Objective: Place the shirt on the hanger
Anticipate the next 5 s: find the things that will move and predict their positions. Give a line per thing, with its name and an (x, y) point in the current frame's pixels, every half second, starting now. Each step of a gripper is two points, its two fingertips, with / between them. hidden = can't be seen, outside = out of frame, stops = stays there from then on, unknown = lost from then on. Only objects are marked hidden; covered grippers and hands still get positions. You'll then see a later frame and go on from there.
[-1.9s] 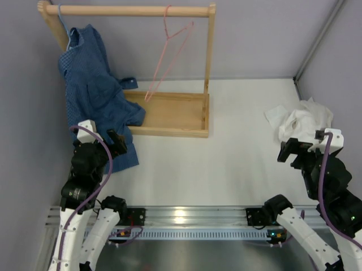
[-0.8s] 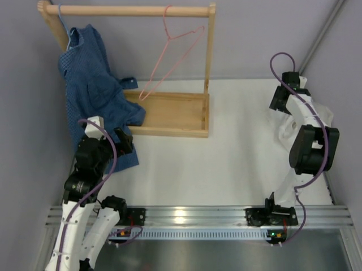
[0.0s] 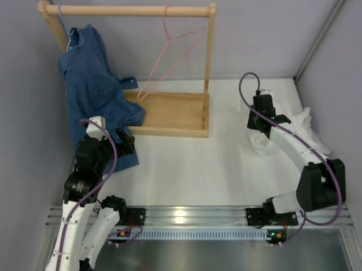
white shirt: (284, 133) (249, 147) (243, 155) (243, 155) (241, 155) (233, 155) (230, 156) (229, 156) (223, 156) (220, 157) (205, 154)
robot's left gripper: (113, 141)/(133, 137) (120, 140)/(140, 138) (129, 142)/(148, 141) (132, 143)/(151, 142) (132, 143)/(150, 142) (126, 142)/(146, 140) (126, 142)/(145, 140) (130, 142)/(149, 142) (175, 146)/(192, 154) (167, 158)/(187, 163) (174, 150)/(196, 154)
robot's right gripper: (253, 124)/(253, 124) (224, 145)/(229, 144) (213, 156)/(224, 151) (231, 144)/(245, 143) (199, 151)/(199, 151) (173, 167)/(183, 160) (209, 139)/(217, 136) (204, 142)/(205, 142) (181, 143)/(181, 142) (185, 136)/(186, 136) (182, 110)/(183, 110)

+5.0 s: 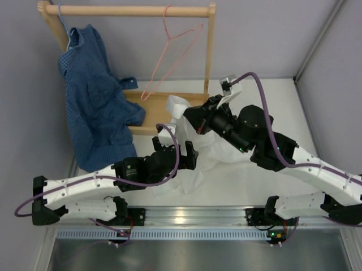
white shirt: (204, 154) (203, 155) (203, 155) (198, 155) (194, 173) (192, 180) (192, 180) (181, 166) (150, 137) (159, 160) (167, 182)
robot's left gripper: (175, 149)/(197, 152) (185, 138)/(206, 146) (191, 134)/(211, 144) (195, 152)/(195, 152) (164, 175)/(164, 175) (164, 181)/(164, 181) (164, 184)/(164, 184) (150, 160)/(150, 160) (116, 87)/(116, 87) (153, 119)/(153, 119) (159, 143)/(159, 143)
robot's right gripper: (182, 110)/(183, 110) (191, 117)/(191, 117) (194, 121)/(195, 121) (205, 132)/(211, 129) (194, 142)/(204, 128) (164, 157)/(168, 140) (150, 169)/(148, 161) (169, 124)/(169, 124) (193, 121)/(194, 121) (190, 142)/(191, 142) (200, 163)/(204, 160)

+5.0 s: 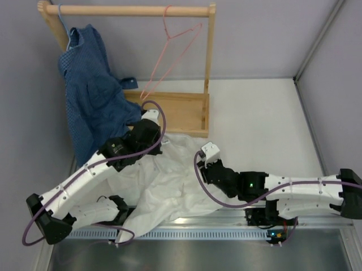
white shirt: (167, 182) (167, 185) (168, 181) (170, 167) (173, 186) (173, 186) (174, 182) (174, 181) (176, 176) stops
robot's left gripper: (160, 144)/(160, 144) (162, 157)/(162, 157) (160, 155)/(160, 155) (162, 112)/(162, 112) (176, 146)/(183, 149) (161, 155)/(177, 158) (164, 155)/(174, 156) (163, 156)/(174, 157) (165, 161)/(176, 163) (168, 162)/(172, 162) (170, 153)/(171, 153)
robot's right gripper: (199, 165)/(204, 162) (187, 158)/(196, 146) (192, 147)/(192, 146) (211, 114)/(212, 113) (221, 152)/(221, 152) (221, 146)/(222, 146) (217, 139)/(217, 138) (208, 135)/(209, 134) (206, 121)/(206, 121) (205, 125)/(205, 125) (212, 143)/(213, 143)

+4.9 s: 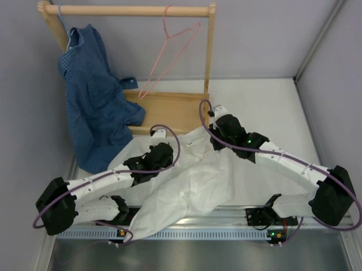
pink wire hanger: (169, 54) (170, 55) (170, 55) (170, 55) (170, 55) (169, 54) (171, 55) (175, 52) (179, 51) (178, 48) (176, 45)
robot's left gripper: (170, 155)/(171, 155) (172, 155)/(176, 156) (169, 153)/(179, 154) (167, 155)/(175, 155) (170, 160)/(171, 160) (170, 154)/(170, 154) (166, 157)/(166, 157) (164, 163)/(164, 163) stops
robot's right gripper: (211, 140)/(211, 140) (212, 148)/(212, 148) (210, 151)/(211, 151) (210, 149)/(210, 149) (208, 142)/(208, 142) (195, 130)/(211, 122) (161, 69)/(184, 65) (157, 66)/(181, 60) (183, 76)/(190, 74) (192, 75)/(194, 74) (191, 76)/(192, 76)

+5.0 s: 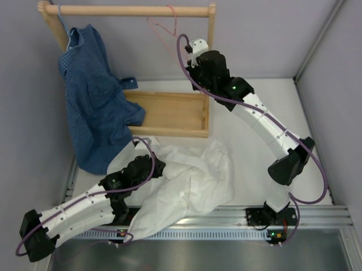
white shirt: (175, 180) (175, 180) (175, 180) (175, 179) (173, 178) (173, 177) (173, 177) (172, 177) (167, 176) (164, 171) (166, 169)
pink wire hanger: (176, 45) (189, 63) (204, 93) (219, 129) (223, 156) (219, 157) (206, 154) (190, 147) (179, 142) (181, 137) (187, 136)
robot's left gripper: (164, 164)/(164, 164) (164, 164)/(164, 164) (162, 156)/(162, 156) (167, 143)/(167, 143) (170, 136)/(170, 136) (173, 134)/(173, 134) (177, 139)/(177, 139) (176, 147)/(176, 147) (176, 138)/(176, 138) (186, 139)/(189, 142) (172, 122)/(190, 140)
robot's right gripper: (191, 76)/(191, 76) (191, 72)/(191, 72) (196, 77)/(197, 76) (232, 156)/(233, 155) (241, 185)/(241, 185) (236, 183)/(236, 183) (223, 173)/(223, 172) (208, 167)/(208, 167) (194, 162)/(194, 161) (193, 160)/(194, 160) (198, 159)/(198, 159)

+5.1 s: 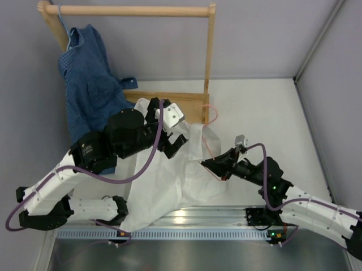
white shirt: (166, 168) (171, 176) (170, 179) (168, 179) (168, 179) (168, 178) (169, 176) (169, 175) (169, 176) (169, 173) (169, 165)
pink wire hanger: (188, 136) (198, 148) (196, 154) (194, 156) (191, 155) (189, 151) (183, 136) (179, 133) (172, 142) (169, 138) (172, 119)
robot's left gripper: (171, 116)/(187, 139) (211, 124)/(214, 151) (208, 143)/(206, 161) (208, 153)/(207, 160) (208, 161)/(207, 161) (201, 154)/(201, 155) (188, 128)/(188, 129) (185, 126)/(185, 127) (174, 141)/(175, 142) (167, 132)/(168, 133) (175, 110)/(175, 110)
robot's right gripper: (201, 162)/(202, 161) (214, 173)/(214, 173) (217, 179)/(217, 179) (216, 182)/(216, 182) (214, 181)/(214, 181) (217, 178)/(224, 158) (217, 168)/(225, 160) (209, 157)/(211, 156) (220, 135)/(221, 135) (217, 128)/(217, 128) (200, 155)/(200, 155)

